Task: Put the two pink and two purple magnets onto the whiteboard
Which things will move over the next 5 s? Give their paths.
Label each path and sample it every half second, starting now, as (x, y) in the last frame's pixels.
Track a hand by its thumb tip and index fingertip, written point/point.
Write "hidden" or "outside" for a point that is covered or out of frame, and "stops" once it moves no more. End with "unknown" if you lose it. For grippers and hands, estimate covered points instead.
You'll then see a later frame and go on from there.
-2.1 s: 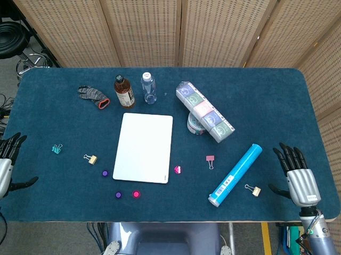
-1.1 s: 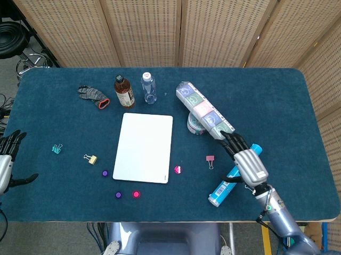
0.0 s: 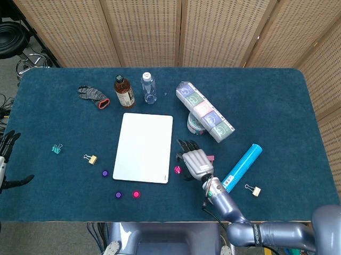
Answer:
pink round magnet: (177, 169) (177, 169) (177, 169) (177, 169) (177, 169) (177, 169) (178, 170) (178, 170) (170, 170) (157, 170) (148, 171)
right robot hand: (185, 177)/(178, 160) (184, 177)/(180, 163) (182, 176)/(179, 164) (179, 175)/(177, 164) (177, 175)/(175, 165) (177, 175)/(175, 166) (177, 175)/(175, 166) (177, 175)/(176, 166) (169, 175)/(168, 166) (156, 175)/(154, 166) (147, 176)/(145, 167)

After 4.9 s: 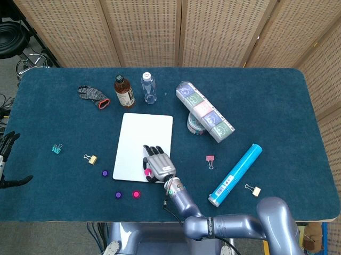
left robot hand: (32, 176)/(20, 134) (33, 177)/(21, 134) (36, 178)/(26, 136) (50, 179)/(48, 145) (71, 181)/(77, 155) (104, 189)/(115, 173) (121, 201)/(134, 188) (126, 203)/(137, 190) (130, 200)/(141, 188) (133, 200)/(144, 189) (133, 200)/(143, 190)
right robot hand: (147, 177)/(145, 168) (149, 175)/(143, 160) (166, 172)/(157, 150) (222, 182)/(214, 150) (259, 185)/(257, 152) (275, 182)/(279, 151) stops

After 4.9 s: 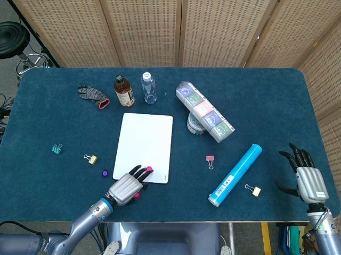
pink round magnet: (136, 194) (134, 195) (136, 182) (139, 167) (146, 155) (150, 154) stops
left robot hand: (134, 200)/(144, 190) (132, 200)/(140, 191) (134, 187)/(140, 179) (139, 172)/(143, 165) (146, 160)/(150, 153) (150, 159)/(156, 148) (137, 160)/(147, 144) (107, 173)/(115, 157) (99, 180)/(106, 166) (99, 179)/(106, 166) (102, 178)/(109, 167)

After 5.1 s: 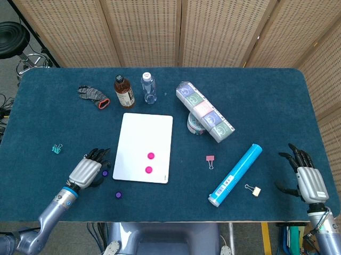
purple round magnet: (105, 173) (105, 173) (105, 171) (110, 158) (117, 149) (124, 148) (126, 150) stops
left robot hand: (103, 178)/(109, 167) (104, 178)/(108, 170) (103, 175)/(108, 167) (109, 163)/(114, 155) (116, 154)/(120, 146) (124, 153)/(127, 146) (126, 155)/(130, 147) (123, 156)/(129, 142) (111, 180)/(121, 167) (111, 194)/(122, 182) (112, 199)/(122, 189)

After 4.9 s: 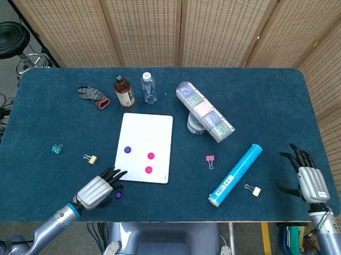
purple round magnet: (118, 195) (118, 195) (118, 196) (117, 193) (116, 181) (120, 168) (125, 162) stops
left robot hand: (112, 199)/(122, 188) (113, 200)/(122, 191) (115, 199)/(121, 192) (115, 198)/(121, 190) (114, 186)/(119, 178) (119, 172)/(124, 165) (124, 166)/(128, 159) (124, 167)/(129, 160) (124, 168)/(129, 159) (121, 169)/(131, 152) (112, 164)/(120, 139)

